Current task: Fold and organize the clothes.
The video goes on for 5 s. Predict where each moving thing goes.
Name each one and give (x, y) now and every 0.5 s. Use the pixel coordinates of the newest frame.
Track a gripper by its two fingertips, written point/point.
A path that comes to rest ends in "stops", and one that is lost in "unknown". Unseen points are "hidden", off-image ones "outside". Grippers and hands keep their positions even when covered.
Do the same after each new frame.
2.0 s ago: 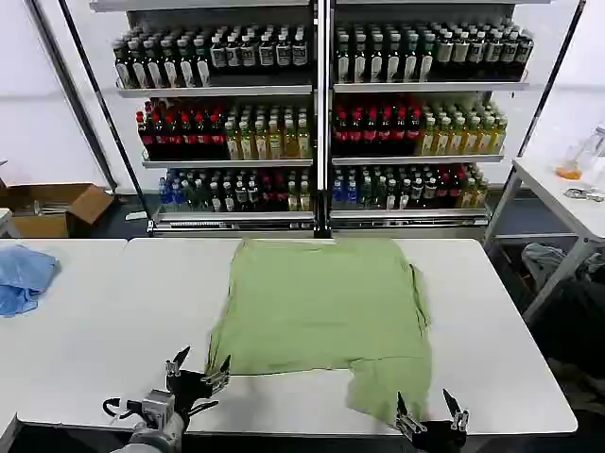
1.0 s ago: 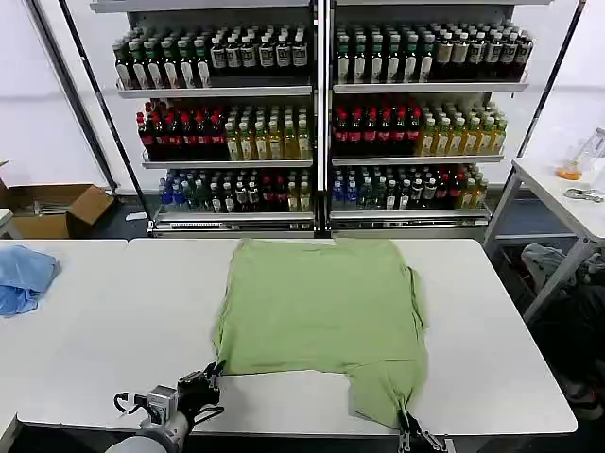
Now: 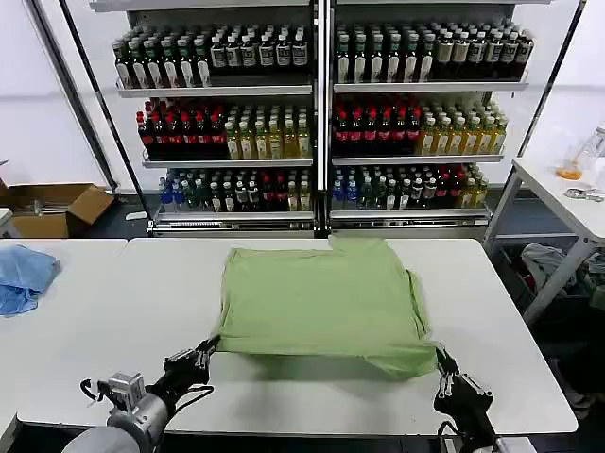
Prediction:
green shirt: (324, 305) (324, 298) (324, 295) (324, 295) (324, 295) (325, 297) (327, 310) (327, 333) (328, 337) stops
robot's left gripper: (221, 331)/(221, 331) (229, 314)/(229, 314) (222, 305)/(251, 310) (212, 310)/(242, 314) (227, 323)/(228, 323) (231, 328)/(231, 328) (235, 342)/(236, 343) (208, 364)/(239, 367) (189, 339)/(222, 343) (199, 295)/(229, 297) (220, 279)/(247, 281)
robot's right gripper: (437, 331)/(437, 331) (432, 300)/(432, 300) (403, 302)/(436, 296) (407, 323)/(440, 320) (415, 340)/(415, 340) (414, 345)/(414, 345) (423, 362)/(423, 362) (414, 390)/(452, 383) (422, 337)/(462, 331) (403, 285)/(435, 283) (384, 256)/(411, 254)

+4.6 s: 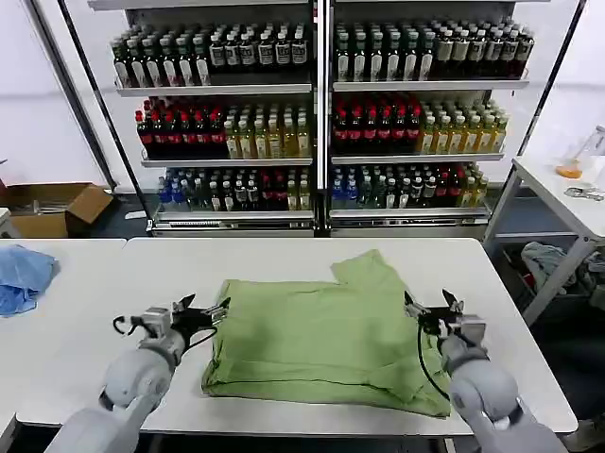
green shirt: (329, 342) (329, 342) (329, 342) (328, 342) (327, 342) (326, 344) (326, 357) (326, 360) (326, 360) (326, 360) (320, 359)
robot's left gripper: (206, 290)/(235, 292) (220, 278)/(248, 281) (242, 283)/(243, 284) (242, 285)/(243, 285) (237, 277)/(238, 277) (233, 285)/(235, 285) (223, 310)/(229, 311) (207, 314)/(238, 320) (212, 335)/(244, 337) (230, 340)/(231, 340) (225, 339)/(226, 338)
robot's right gripper: (398, 278)/(428, 276) (381, 254)/(408, 253) (372, 262)/(372, 262) (373, 266)/(373, 266) (386, 254)/(386, 254) (404, 268)/(404, 268) (410, 315)/(414, 314) (401, 336)/(435, 334) (408, 350)/(443, 348) (409, 350)/(444, 349) (411, 347)/(448, 346)

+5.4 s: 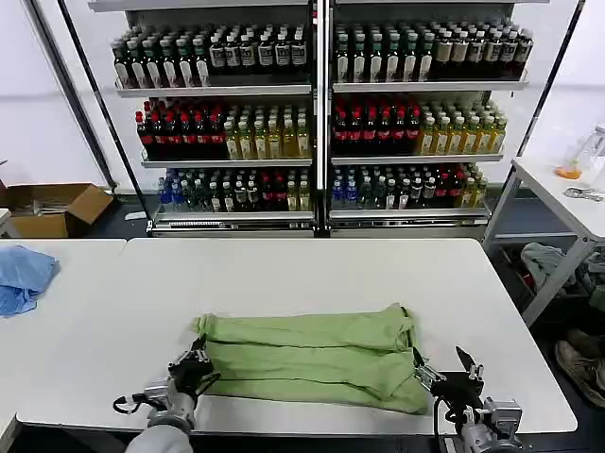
green shirt: (314, 359) (232, 350) (241, 347) (266, 349) (265, 351) (265, 351) (265, 351) (265, 351) (269, 350) (272, 349) (227, 339)
robot's left gripper: (202, 333)/(203, 333) (122, 304)/(122, 303) (177, 288)/(177, 288) (267, 302)/(270, 300) (289, 318)/(316, 313) (241, 313)/(268, 307) (204, 323)/(234, 318) (211, 337)/(238, 331) (232, 333)/(233, 333) (234, 329)/(235, 329) (187, 307)/(187, 307)
robot's right gripper: (414, 342)/(451, 342) (414, 340)/(451, 339) (416, 337)/(453, 337) (416, 333)/(452, 333) (415, 331)/(450, 331) (409, 328)/(443, 327) (410, 328)/(444, 327) (413, 327)/(448, 326) (418, 327)/(454, 327) (422, 328)/(457, 328) (423, 324)/(460, 324)

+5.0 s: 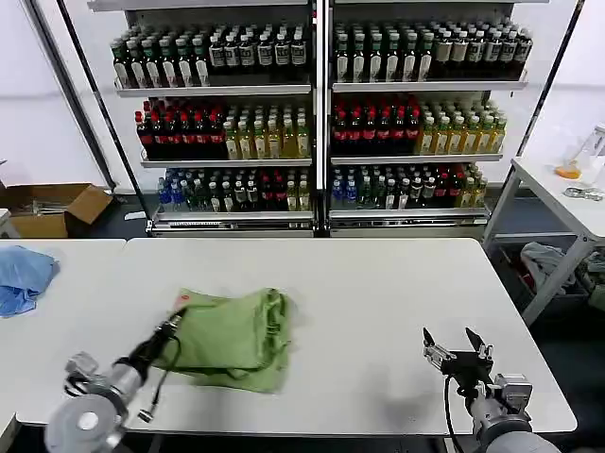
green shirt: (227, 339) (128, 307) (199, 316) (270, 316) (300, 317) (301, 317) (301, 317) (305, 315) (312, 311) (320, 308) (320, 308)
robot's left gripper: (187, 307)/(187, 307) (118, 262)/(118, 262) (243, 298)/(243, 298) (316, 299)/(346, 302) (340, 277)/(371, 282) (239, 272)/(272, 272) (187, 285)/(222, 282) (175, 288)/(210, 284) (176, 290)/(211, 287) (182, 292)/(218, 291) (183, 298)/(219, 299)
robot's right gripper: (423, 324)/(460, 324) (421, 324)/(458, 324) (426, 325)/(462, 325) (427, 321)/(464, 321) (421, 311)/(457, 310) (370, 297)/(400, 299) (347, 291)/(352, 292) (345, 290)/(345, 290) (349, 279)/(376, 282) (372, 275)/(402, 273) (400, 295)/(436, 292)

